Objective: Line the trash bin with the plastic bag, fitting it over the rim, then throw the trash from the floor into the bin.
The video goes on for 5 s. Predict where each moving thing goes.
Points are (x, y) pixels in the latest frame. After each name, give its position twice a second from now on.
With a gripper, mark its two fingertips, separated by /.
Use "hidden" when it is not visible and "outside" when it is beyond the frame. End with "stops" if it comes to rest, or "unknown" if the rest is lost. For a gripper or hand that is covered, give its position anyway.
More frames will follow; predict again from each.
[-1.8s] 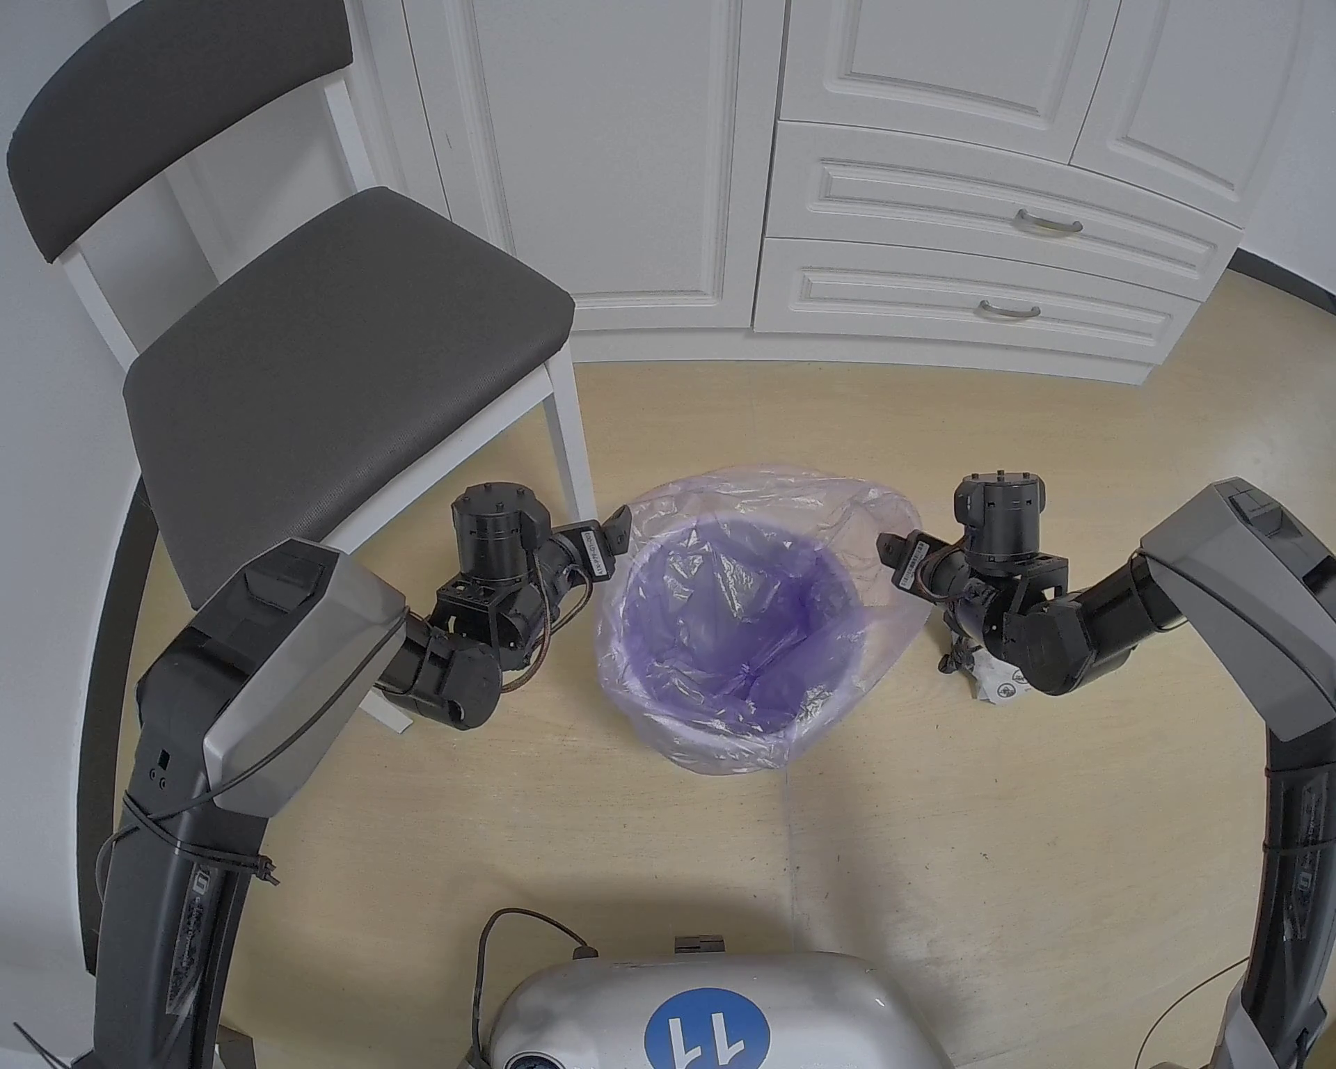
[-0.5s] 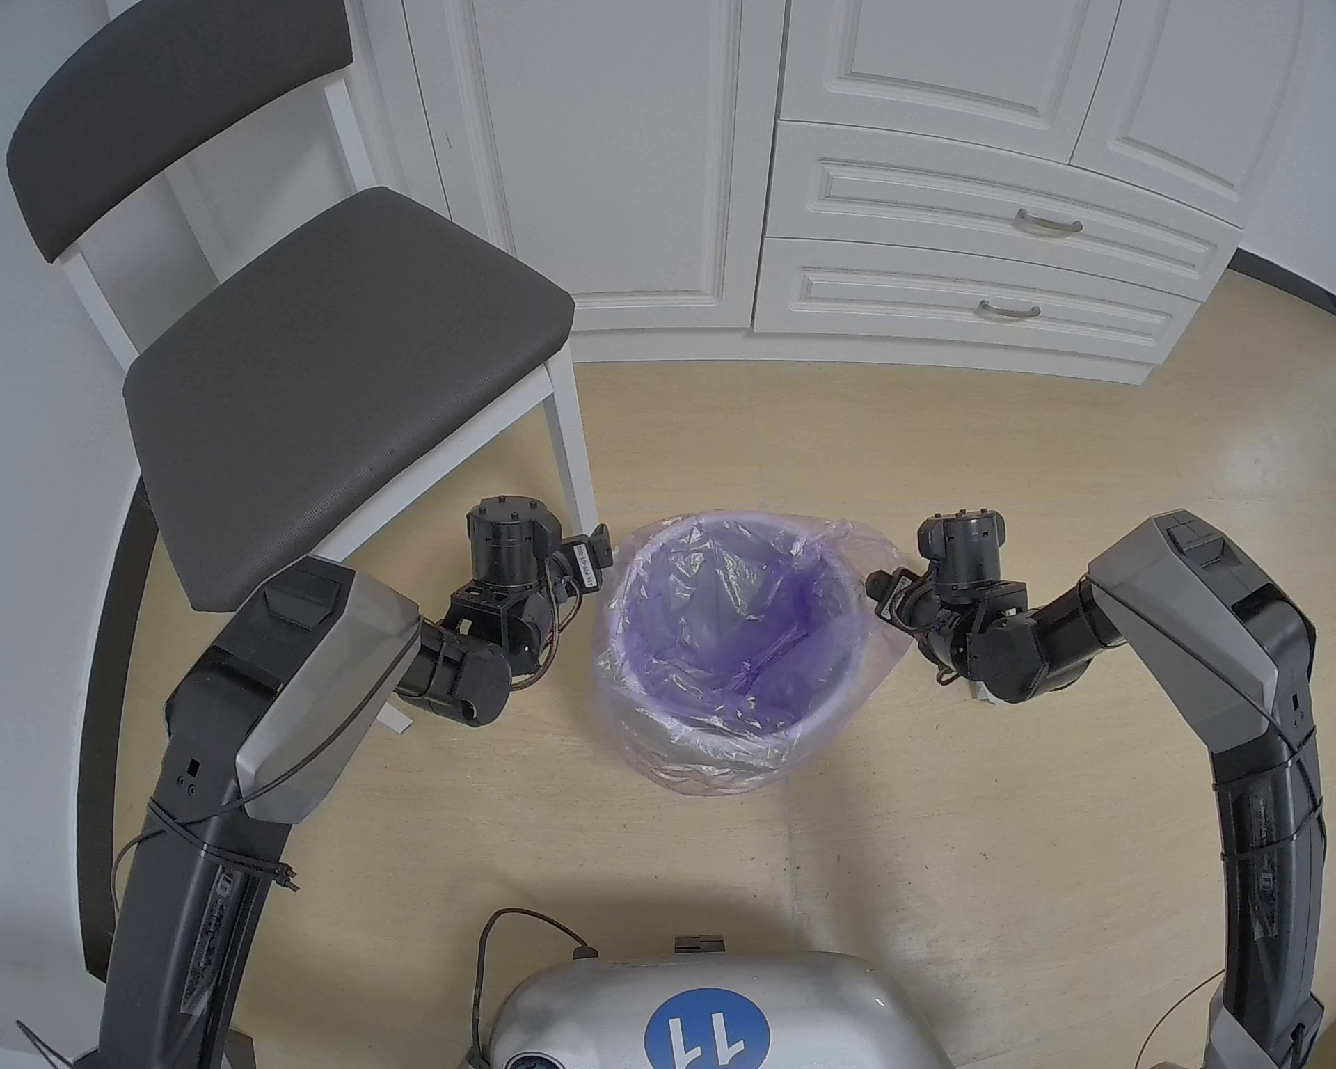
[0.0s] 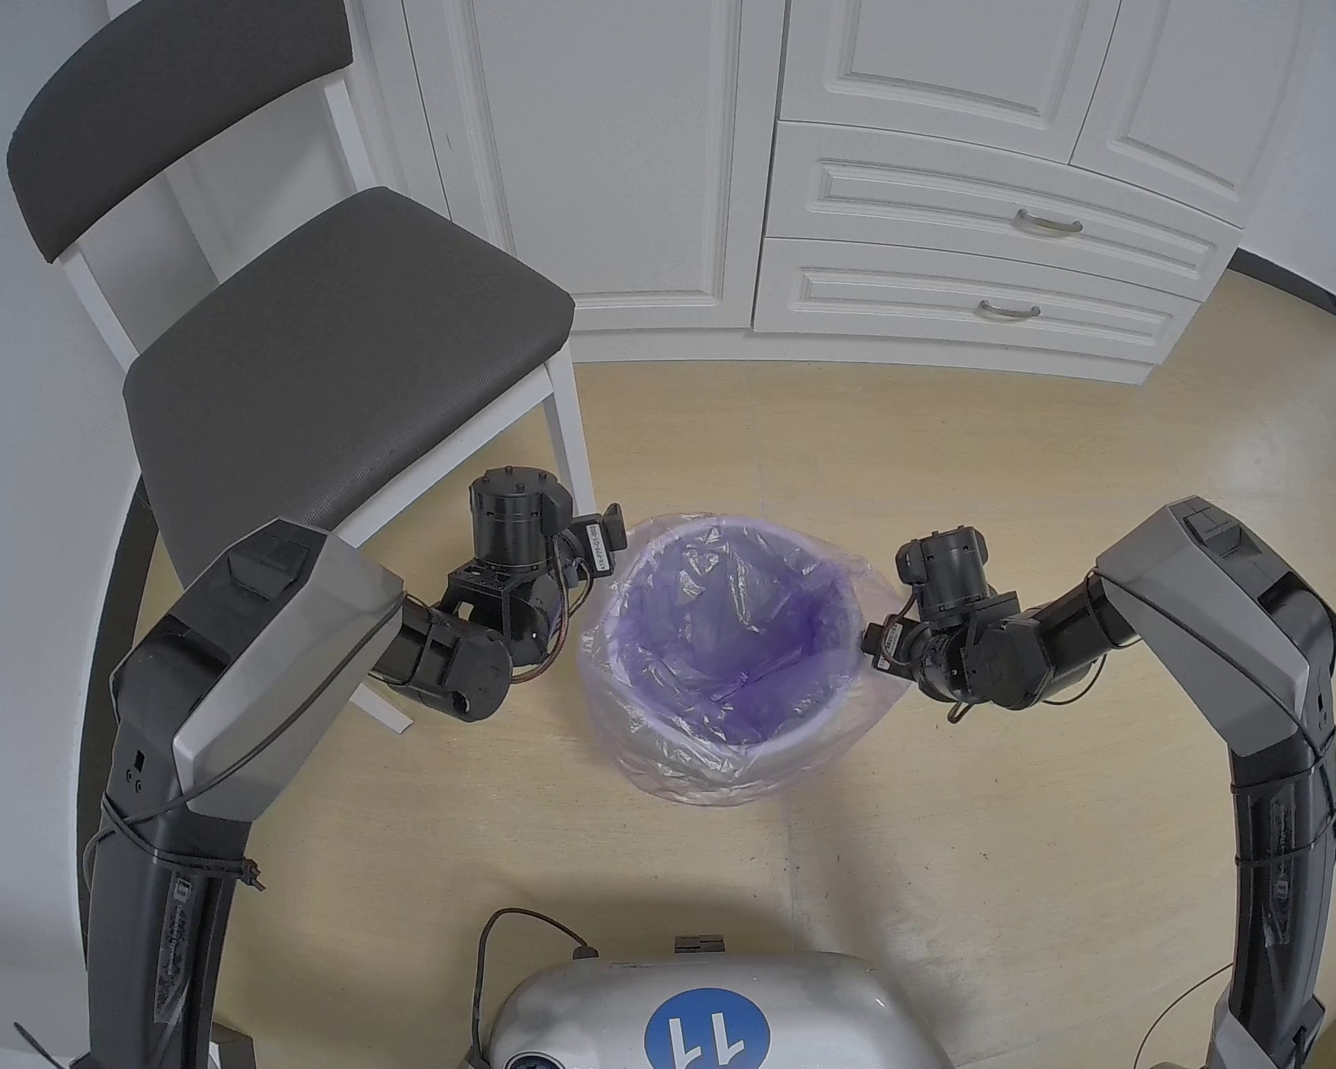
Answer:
translucent purple plastic bag: (737, 658) (713, 664) (694, 677) (674, 700) (653, 727) stops
round purple trash bin: (733, 639) (710, 651) (695, 664) (679, 686) (660, 712) stops
robot's left gripper: (520, 533)/(614, 516) (524, 521)/(622, 504) (528, 527)/(632, 514) (490, 539)/(593, 528) (461, 576)/(556, 581) (481, 578)/(573, 583) (502, 590)/(591, 593) (479, 583)/(565, 577) (451, 575)/(540, 570) (489, 629)/(586, 649) (470, 637)/(563, 662)
robot's right gripper: (872, 642)/(956, 667) (841, 686)/(935, 699) (813, 737)/(914, 734) (753, 797)/(858, 785) (692, 822)/(801, 814) (703, 829)/(815, 813) (758, 743)/(871, 734) (787, 695)/(900, 695) (806, 681)/(917, 682) (798, 709)/(905, 706) (811, 703)/(916, 701)

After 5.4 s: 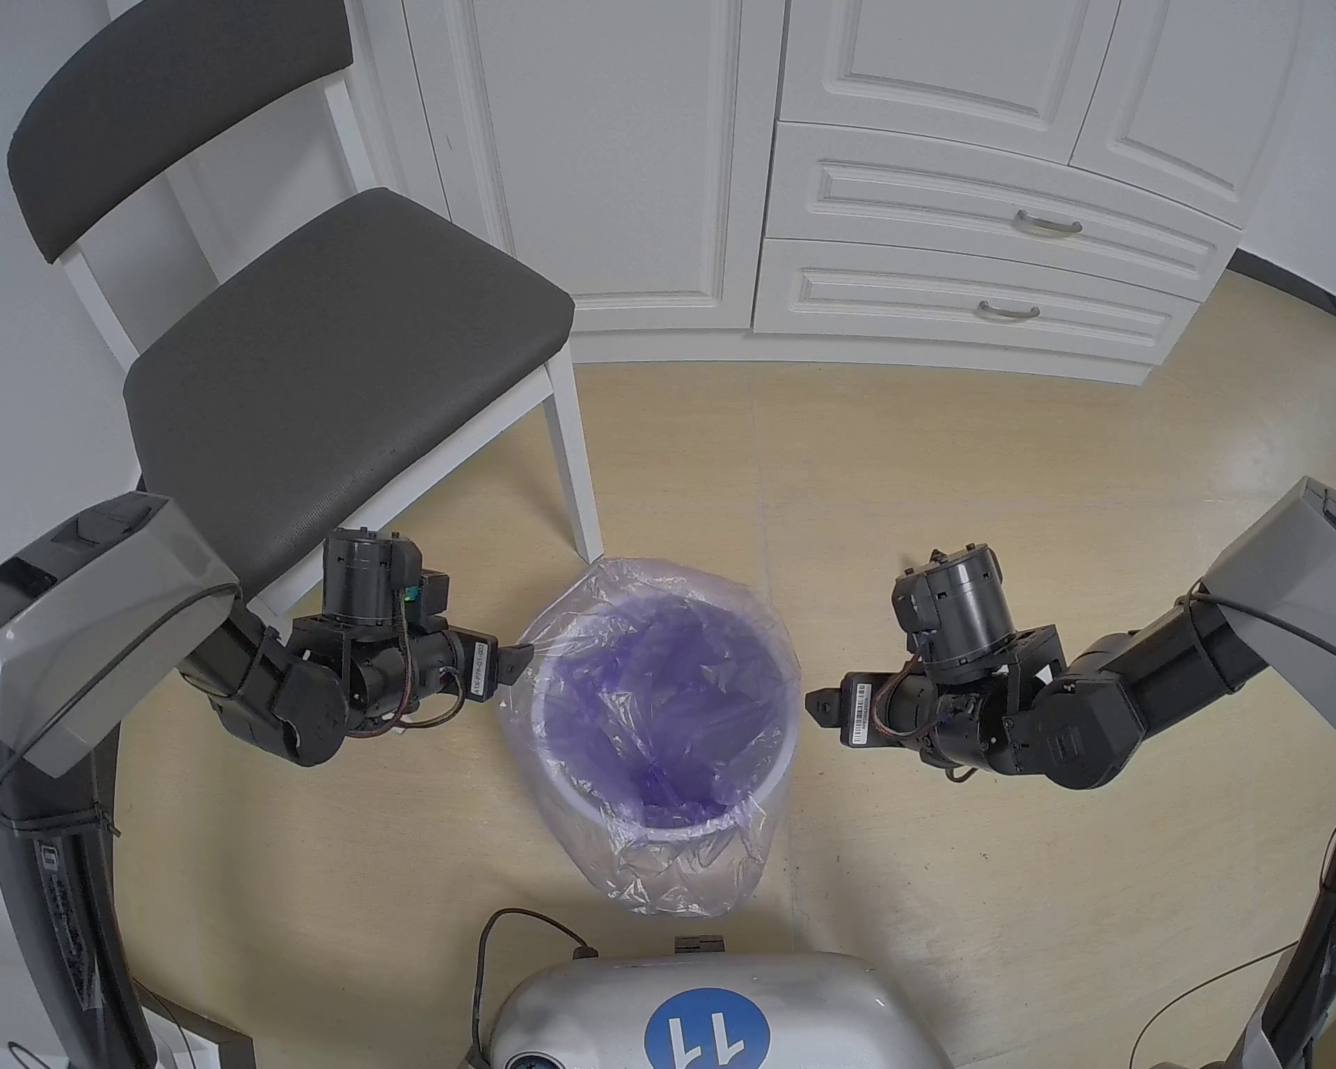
translucent purple plastic bag: (655, 729) (653, 729) (654, 733) (655, 737) (655, 739) (655, 739) (658, 739) (677, 737) (700, 731) stops
round purple trash bin: (666, 714) (666, 714) (666, 714) (666, 714) (666, 714) (666, 714) (666, 714) (681, 709) (702, 703) stops
robot's left gripper: (437, 631)/(527, 653) (428, 626)/(515, 645) (439, 640)/(522, 647) (436, 661)/(518, 669) (426, 646)/(511, 661) (404, 683)/(483, 717) (450, 706)/(531, 729) (489, 700)/(570, 717) (515, 686)/(595, 704) (505, 697)/(586, 715) (475, 711)/(558, 732)
robot's right gripper: (815, 701)/(919, 700) (815, 702)/(919, 701) (811, 701)/(915, 701) (810, 706)/(913, 705) (800, 710)/(902, 709) (818, 693)/(919, 696) (823, 692)/(922, 696) (830, 685)/(929, 690) (834, 676)/(933, 682) stops

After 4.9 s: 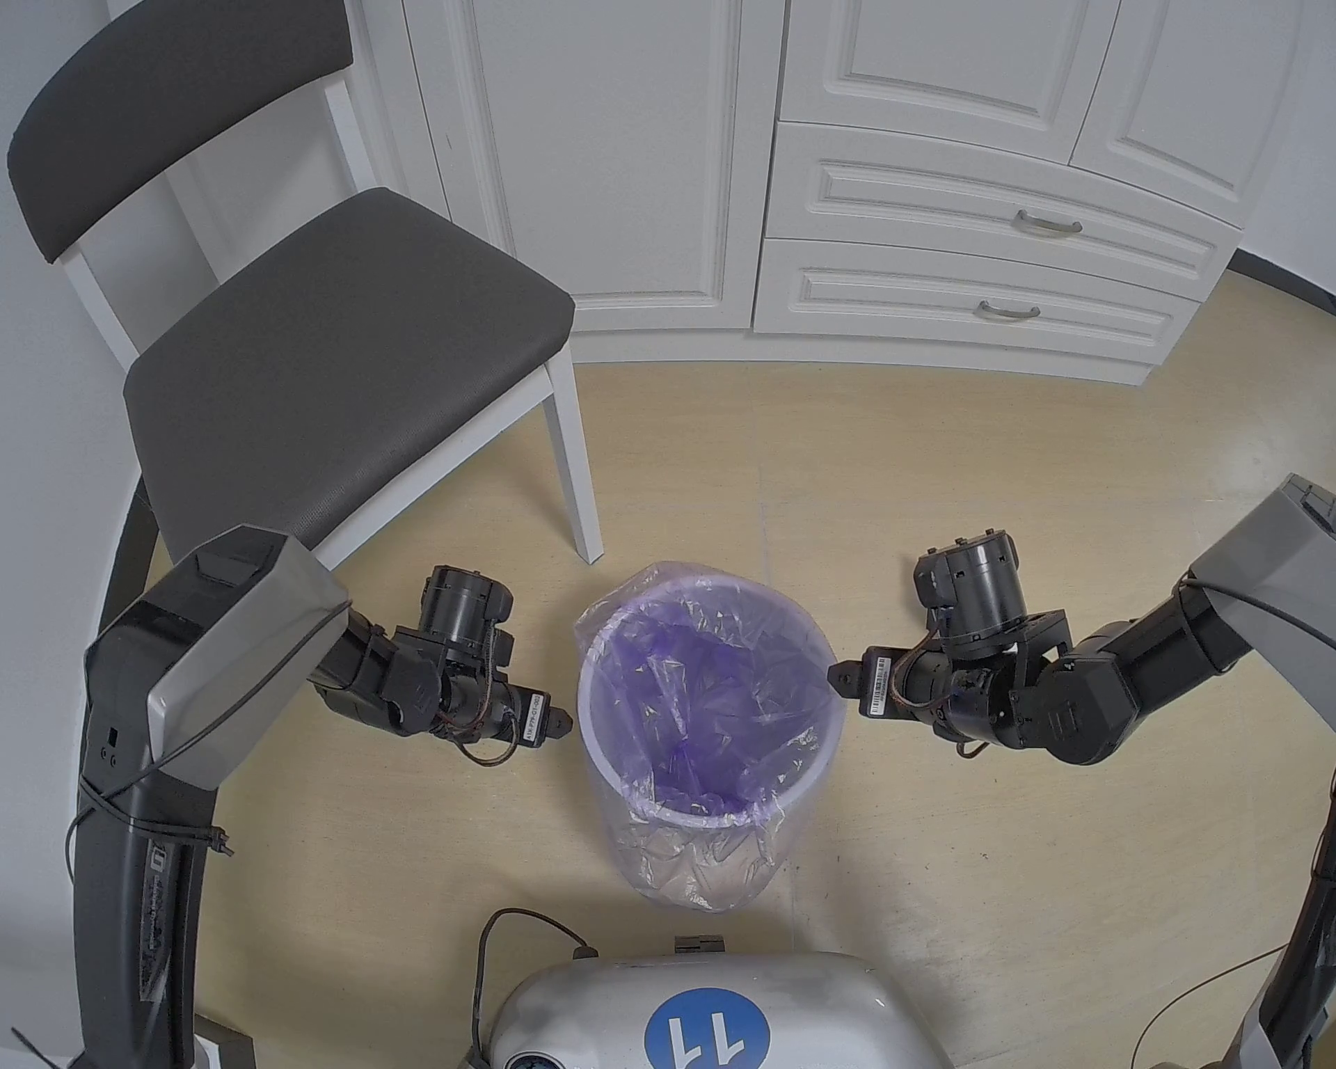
translucent purple plastic bag: (708, 729) (708, 729) (708, 729) (708, 729) (708, 729) (708, 729) (708, 729) (708, 729) (678, 735) (690, 749) (701, 750)
round purple trash bin: (710, 701) (710, 701) (710, 701) (710, 701) (710, 701) (710, 701) (710, 701) (710, 701) (683, 708) (701, 725) (714, 727)
robot's left gripper: (483, 709)/(566, 729) (450, 710)/(535, 737) (429, 702)/(520, 732) (439, 698)/(536, 734) (462, 702)/(564, 729) (485, 700)/(589, 726) (503, 725)/(603, 751) (488, 734)/(583, 756) (496, 727)/(583, 739) (489, 709)/(577, 714) (478, 698)/(563, 705)
robot's right gripper: (837, 675)/(936, 681) (843, 670)/(945, 672) (859, 653)/(964, 651) (890, 637)/(998, 631) (896, 640)/(1004, 632) (889, 675)/(996, 658) (869, 683)/(972, 668) (869, 705)/(969, 690) (867, 719)/(964, 702) (870, 714)/(968, 698) (877, 703)/(975, 688)

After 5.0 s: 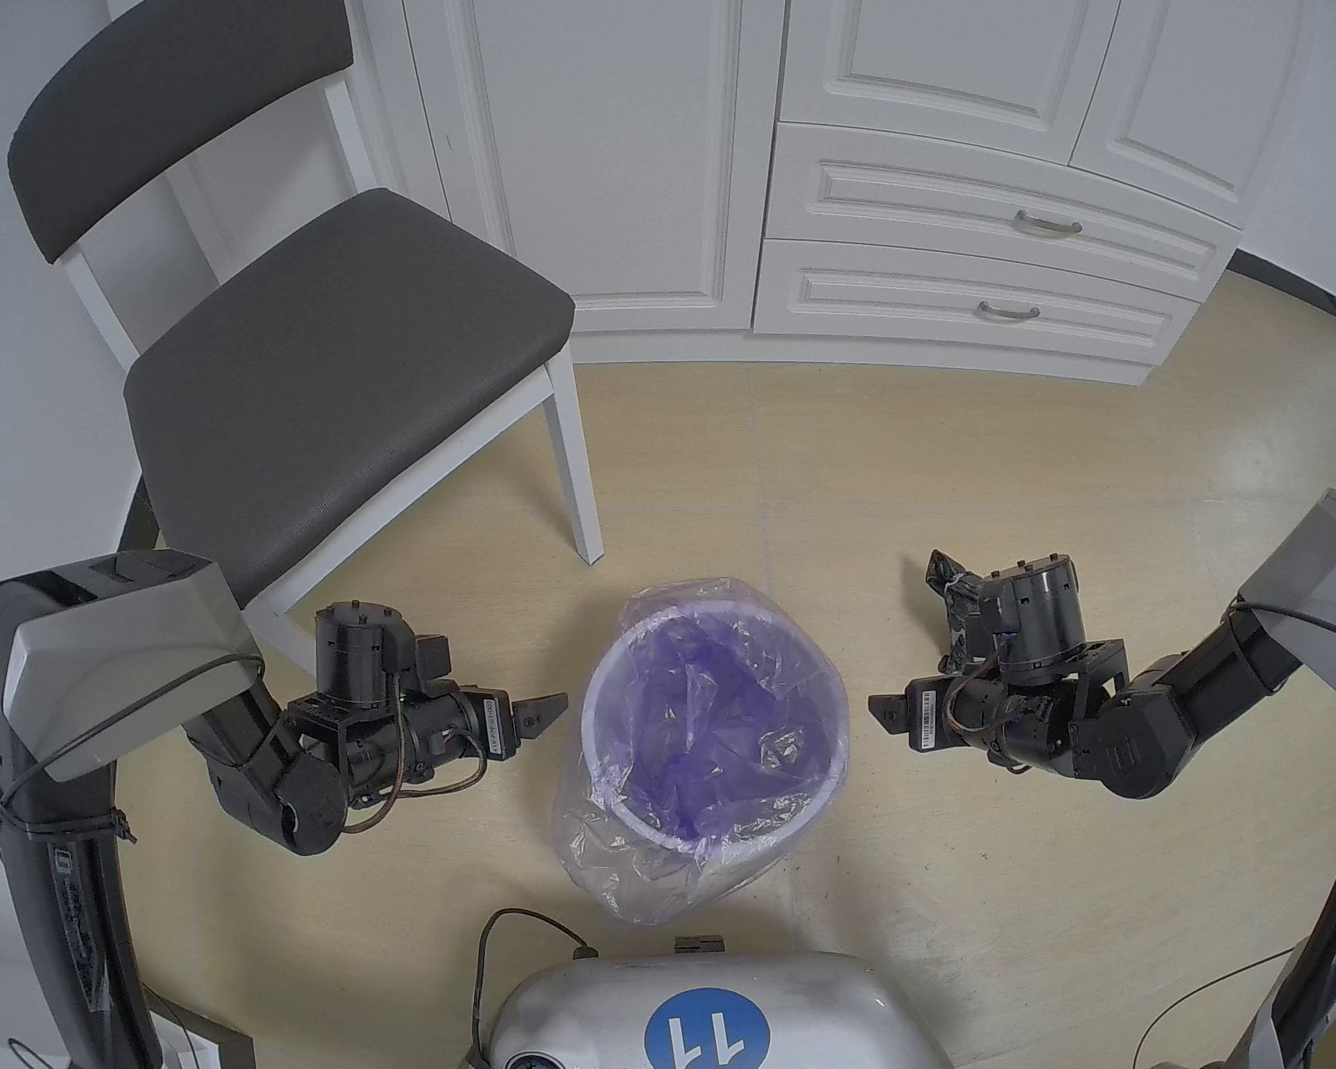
robot's left gripper: (478, 698)/(563, 705) (491, 724)/(573, 729) (507, 726)/(588, 731) (510, 731)/(590, 737) (511, 730)/(592, 736) (510, 730)/(591, 737) (510, 730)/(591, 736) (507, 726)/(589, 732) (506, 718)/(589, 725) stops
robot's right gripper: (877, 703)/(975, 688) (859, 710)/(956, 697) (775, 682)/(873, 678) (791, 681)/(889, 677) (839, 648)/(935, 647) (853, 666)/(946, 664) (864, 681)/(952, 680) (873, 653)/(964, 653) (817, 676)/(917, 671) (762, 739)/(863, 733) (826, 781)/(924, 747)

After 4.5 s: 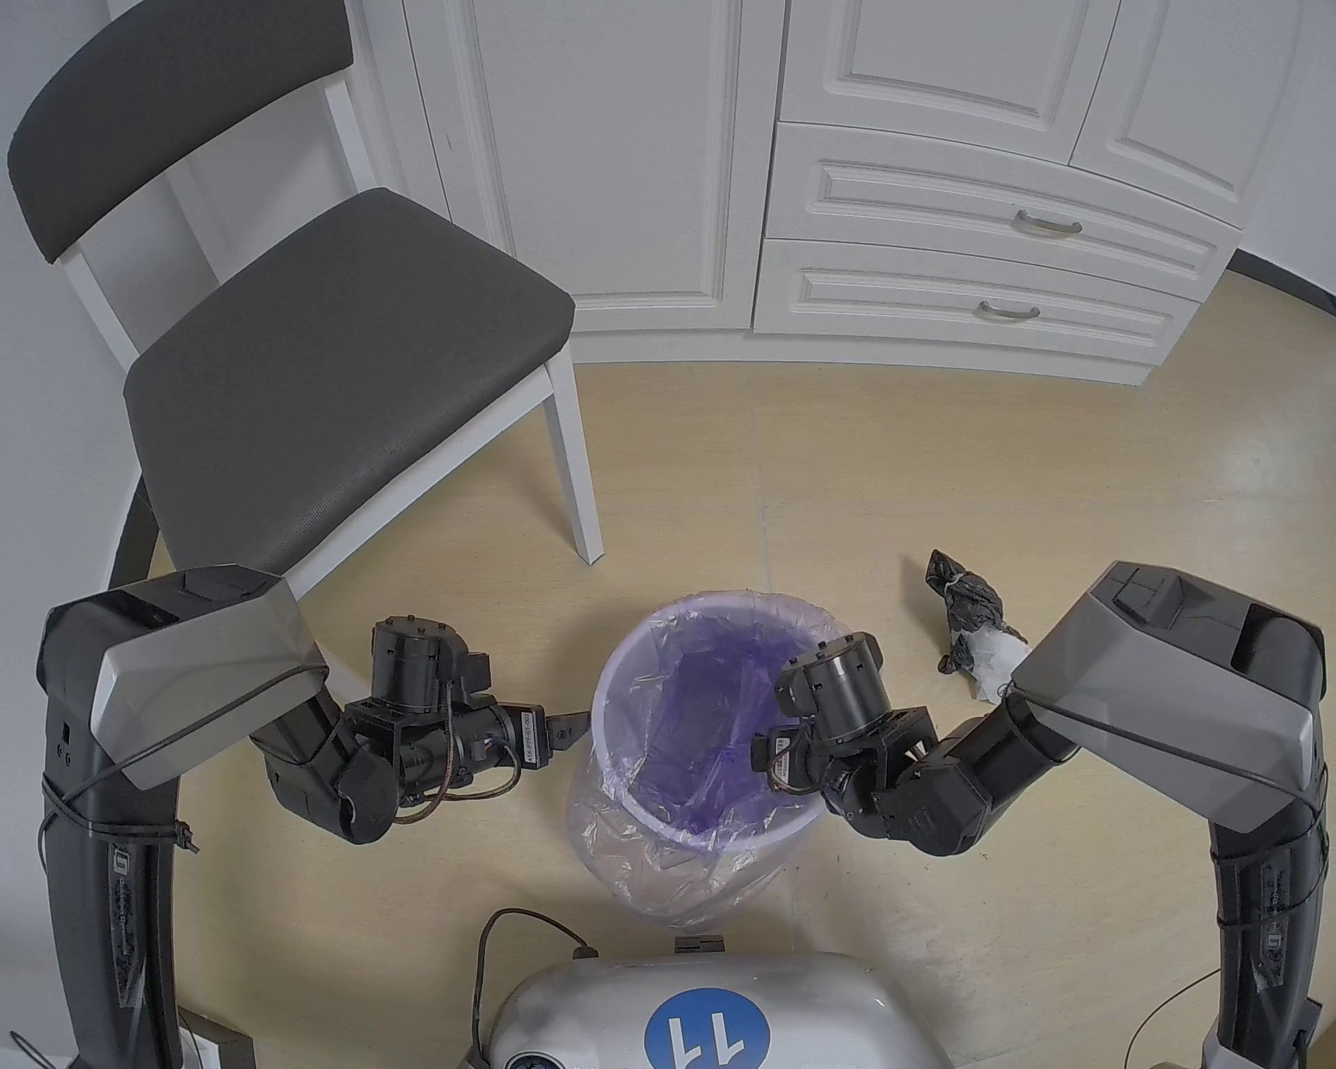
robot's left gripper: (506, 716)/(589, 723) (505, 713)/(589, 720) (500, 701)/(584, 708) (469, 675)/(559, 693) (461, 632)/(562, 667) (445, 592)/(559, 639) (427, 582)/(554, 637) (421, 561)/(553, 619) (428, 554)/(564, 616) (422, 539)/(561, 602) (417, 536)/(556, 605)
robot's right gripper: (762, 739)/(863, 733) (826, 781)/(924, 747) (829, 753)/(929, 722) (848, 711)/(951, 685) (911, 682)/(1018, 648) (989, 677)/(1095, 635) (1025, 672)/(1130, 629) (1022, 632)/(1115, 625) (1001, 606)/(1084, 627) (961, 587)/(1036, 614) (953, 556)/(1022, 585)

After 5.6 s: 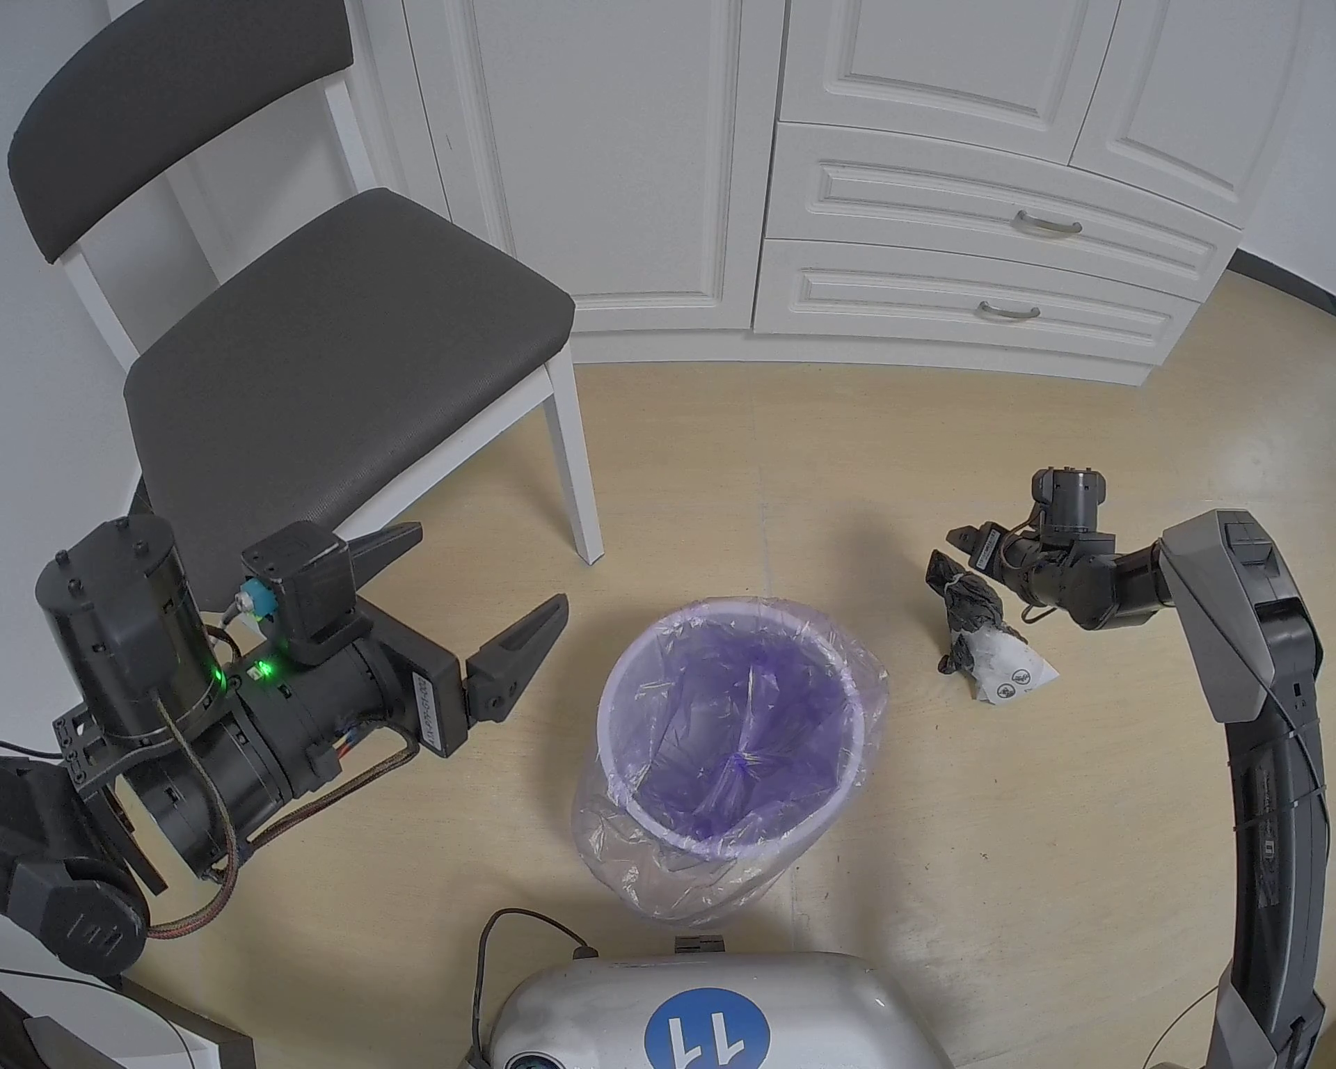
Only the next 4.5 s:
crumpled black and white wrapper: (987, 635) (987, 635) (987, 635) (991, 633) (988, 634) (982, 644) (977, 661) (975, 684) (989, 676) (1014, 645)
robot's left gripper: (422, 541)/(561, 611) (423, 544)/(562, 614) (432, 553)/(571, 626) (435, 560)/(573, 634) (430, 555)/(568, 628) (429, 555)/(567, 628) (431, 559)/(568, 632) (428, 556)/(566, 628) (420, 540)/(564, 622) (368, 498)/(519, 585)
robot's right gripper: (952, 541)/(1013, 573) (944, 551)/(1002, 582) (935, 571)/(993, 600) (935, 591)/(992, 619) (955, 555)/(1012, 586) (957, 592)/(1013, 621) (947, 621)/(996, 644) (970, 639)/(975, 641) (983, 678)/(988, 679) (1015, 607)/(1020, 609)

